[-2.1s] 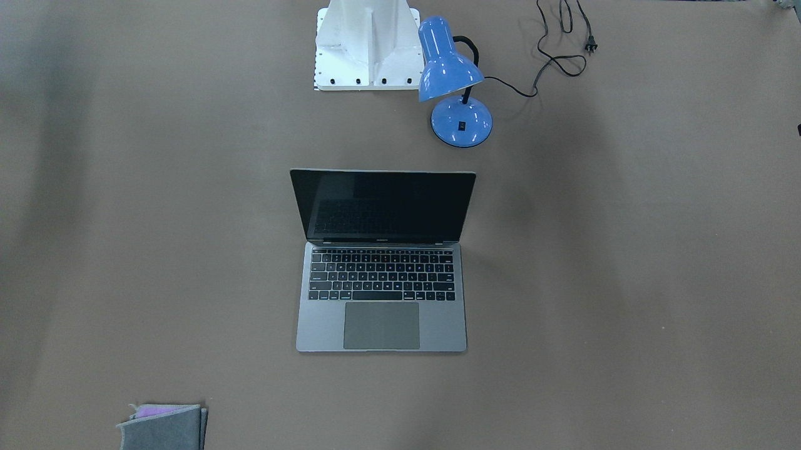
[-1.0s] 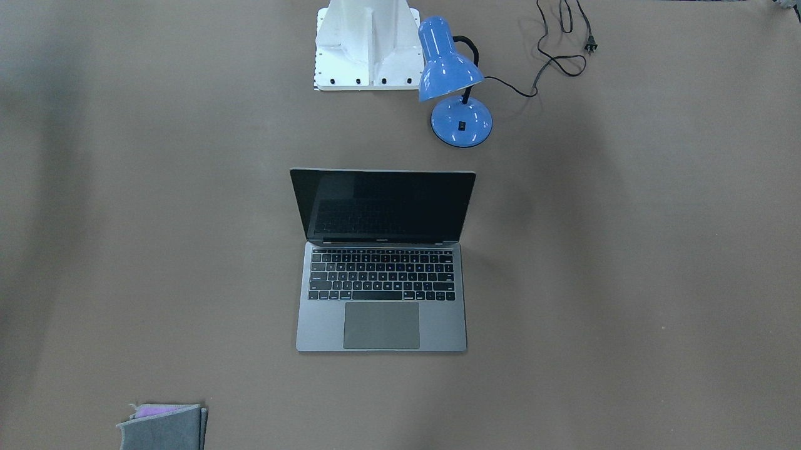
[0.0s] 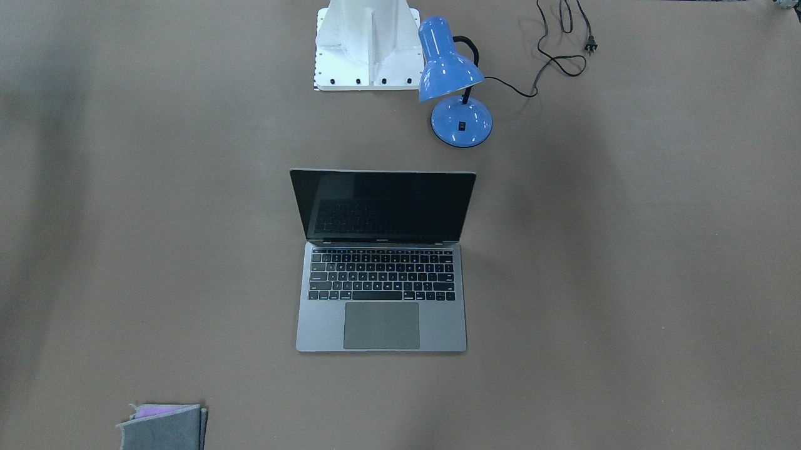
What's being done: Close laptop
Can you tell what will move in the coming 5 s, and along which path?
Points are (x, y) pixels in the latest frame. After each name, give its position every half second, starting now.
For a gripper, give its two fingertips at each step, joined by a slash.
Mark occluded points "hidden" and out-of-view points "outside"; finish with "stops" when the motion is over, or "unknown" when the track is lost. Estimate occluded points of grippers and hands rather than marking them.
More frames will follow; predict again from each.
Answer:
robot's left gripper: outside outside (745, 206)/(695, 185) (648, 199)/(605, 179) (598, 183)/(583, 177) (544, 154)/(544, 154) (495, 140)/(495, 140) (472, 133)/(472, 133) (453, 142)/(453, 142) (448, 151)/(448, 151) (444, 161)/(444, 161)
robot's right gripper: outside outside outside (74, 126)/(31, 130) (168, 130)/(168, 130) (239, 110)/(239, 110) (279, 109)/(279, 109) (307, 117)/(307, 117) (318, 127)/(318, 127) (329, 157)/(329, 157) (329, 175)/(329, 175)

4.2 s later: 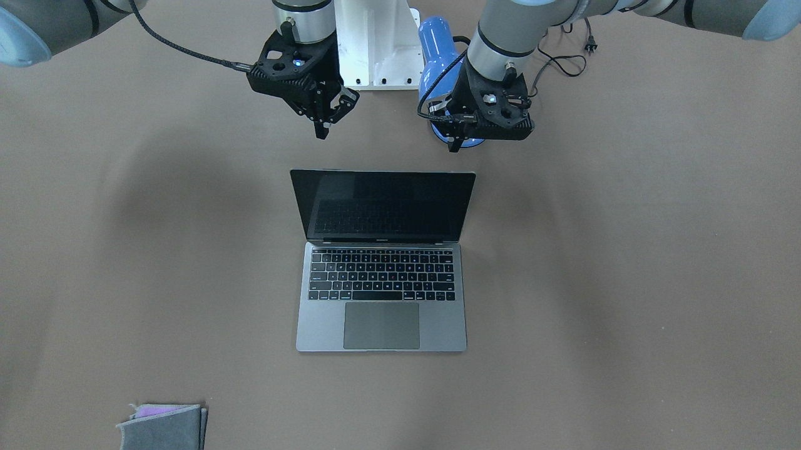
silver laptop: (382, 260) (382, 265) (382, 270) (382, 274) (382, 284) (382, 295) stops
robot's left gripper: (450, 147)/(450, 147) (446, 156)/(446, 156) (440, 166)/(440, 166) (440, 179)/(440, 179) (440, 206)/(440, 206) (445, 234)/(445, 234) (445, 258)/(445, 258) (448, 272)/(448, 272) (451, 289)/(451, 289) (451, 306)/(451, 306) (449, 313)/(449, 313)
robot's right gripper: (323, 137)/(323, 137) (330, 170)/(330, 170) (326, 182)/(326, 182) (321, 200)/(321, 200) (322, 216)/(322, 216) (326, 236)/(326, 236) (326, 257)/(326, 257) (334, 281)/(334, 281) (332, 304)/(332, 304) (332, 319)/(332, 319) (329, 323)/(329, 323)

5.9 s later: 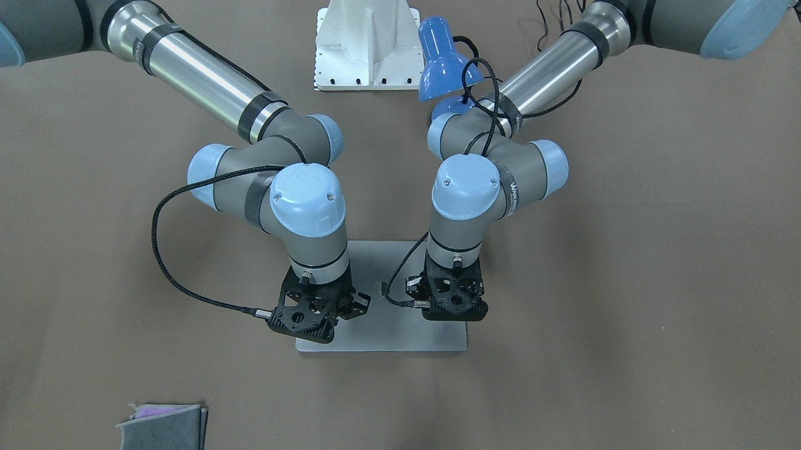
robot's left gripper: (437, 309)/(437, 309) (450, 281)/(437, 280) (579, 225)/(521, 216) (763, 180)/(698, 166) outside outside outside outside stops
robot's right gripper: (335, 321)/(335, 321) (280, 309)/(266, 307) (127, 270)/(72, 269) outside outside outside outside outside stops

